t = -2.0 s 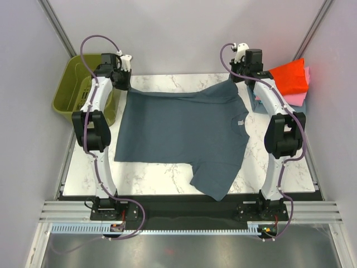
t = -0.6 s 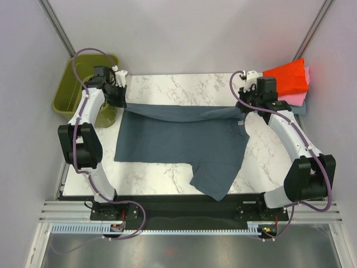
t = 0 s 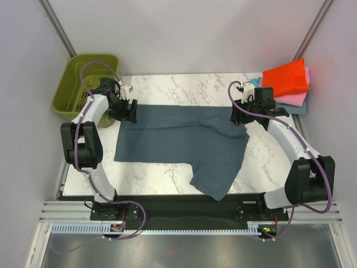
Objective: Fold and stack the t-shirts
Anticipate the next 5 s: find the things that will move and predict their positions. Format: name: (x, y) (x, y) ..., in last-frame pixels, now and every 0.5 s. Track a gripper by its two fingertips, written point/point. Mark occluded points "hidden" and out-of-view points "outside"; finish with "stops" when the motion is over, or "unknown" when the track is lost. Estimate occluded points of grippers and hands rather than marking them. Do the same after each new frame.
robot's left gripper: (122, 120)/(135, 122) (130, 110)/(144, 112) (146, 120)/(159, 122) (147, 132)/(161, 135) (147, 133)/(161, 135) (148, 132)/(162, 134) (147, 121)/(160, 122) (146, 117)/(159, 117) (147, 125)/(158, 125) (148, 129)/(159, 129) (148, 131)/(159, 131)
robot's right gripper: (230, 120)/(238, 117) (228, 107)/(237, 106) (220, 110)/(226, 110) (217, 117)/(222, 118) (215, 121)/(215, 121) (210, 128)/(211, 128) (210, 120)/(214, 119) (212, 123)/(216, 122) (212, 129)/(216, 129) (211, 133)/(214, 133) (196, 150)/(199, 149)

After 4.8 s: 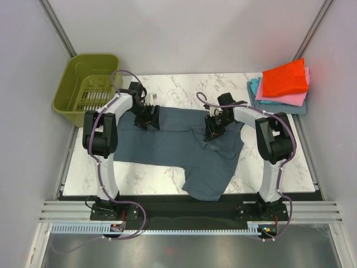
slate blue t-shirt: (185, 145) (183, 147) (183, 147) (185, 141) (188, 130) (189, 125) stops
robot's left gripper: (148, 130)/(159, 130) (148, 131)/(159, 131) (151, 124)/(162, 123) (151, 123)/(162, 123) (154, 115)/(165, 115) (154, 107)/(165, 108) (150, 103)/(163, 106) (152, 132)/(164, 132) stops
robot's right gripper: (204, 140)/(207, 140) (197, 148)/(200, 147) (214, 131)/(218, 131) (214, 118)/(219, 119) (216, 106)/(221, 106) (217, 105)/(222, 105) (223, 103)/(229, 103) (217, 118)/(222, 117) (215, 123)/(220, 122) (211, 122)/(214, 121) (211, 122)/(211, 122)

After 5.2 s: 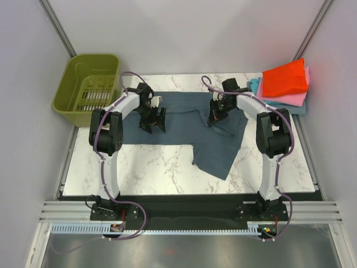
robot's left gripper: (152, 133)/(165, 132) (152, 132)/(165, 132) (152, 108)/(166, 109) (142, 111)/(156, 112) (143, 106)/(157, 108) (143, 96)/(158, 99) (130, 116)/(145, 122) (116, 129)/(131, 134) (113, 123)/(129, 129) (113, 124)/(128, 129) (116, 140)/(130, 142)
robot's right gripper: (208, 123)/(208, 123) (198, 130)/(200, 130) (216, 101)/(225, 101) (221, 106)/(231, 106) (222, 100)/(234, 99) (226, 97)/(238, 93) (222, 133)/(228, 122) (227, 171)/(226, 158) (226, 178)/(223, 167) (226, 177)/(224, 172) (225, 173)/(225, 173)

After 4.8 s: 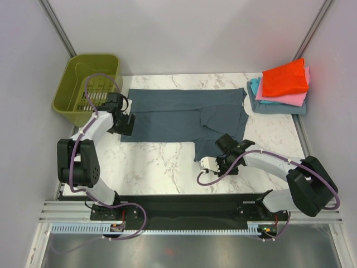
slate blue t-shirt: (189, 122) (189, 122) (189, 122) (189, 122) (189, 122) (189, 122) (189, 121) (188, 117) (187, 112) (186, 109) (185, 108)
robot's left gripper: (114, 132)/(129, 135) (116, 142)/(130, 143) (118, 143)/(131, 144) (127, 142)/(127, 142) (121, 140)/(131, 140) (120, 139)/(128, 138) (125, 139)/(125, 139) (123, 134)/(123, 134) (123, 117)/(123, 117) (124, 109)/(124, 109) (128, 105)/(128, 105)
robot's right gripper: (225, 175)/(225, 175) (225, 172)/(225, 172) (225, 171)/(225, 171) (224, 171)/(224, 171) (224, 171)/(224, 171) (224, 171)/(224, 171) (224, 171)/(224, 171) (225, 141)/(225, 141) (230, 113)/(230, 113) (235, 93)/(235, 93) (233, 86)/(233, 86)

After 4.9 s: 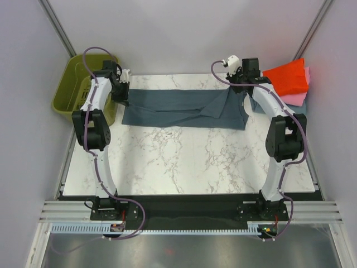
robot's left gripper: (128, 105)/(128, 105) (128, 99)/(128, 99) (124, 96)/(135, 98) (135, 100)/(150, 103) (135, 113)/(149, 115) (134, 115)/(148, 118) (134, 115)/(148, 118) (130, 111)/(146, 116) (130, 104)/(144, 108) (129, 113)/(142, 116) (131, 125)/(144, 130)
robot's right gripper: (233, 87)/(233, 87) (234, 81)/(234, 81) (228, 84)/(241, 77) (220, 89)/(231, 86) (212, 105)/(221, 105) (213, 109)/(216, 109) (210, 96)/(212, 96) (200, 89)/(209, 89) (208, 93)/(216, 94) (211, 102)/(220, 103) (209, 101)/(218, 102)

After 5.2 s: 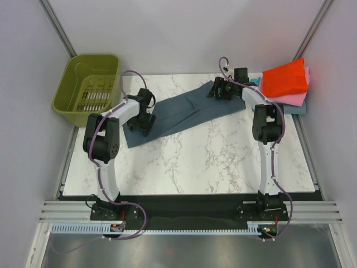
slate blue t-shirt: (183, 113) (181, 114) (181, 114) (177, 116) (176, 122) (180, 127) (185, 128) (189, 130) stops
robot's left gripper: (133, 131)/(146, 136) (132, 126)/(146, 132) (129, 131)/(141, 136) (131, 136)/(143, 142) (147, 149)/(156, 158) (164, 152)/(170, 165) (181, 153)/(186, 167) (190, 156)/(194, 171) (198, 144)/(203, 162) (167, 115)/(183, 127) (155, 167)/(168, 163)
robot's right gripper: (208, 97)/(216, 98) (212, 90)/(222, 92) (217, 102)/(227, 107) (216, 100)/(225, 104) (209, 93)/(217, 97) (202, 89)/(210, 94) (202, 89)/(210, 93) (203, 89)/(211, 93) (213, 88)/(223, 92) (219, 118)/(229, 124) (214, 162)/(224, 169)

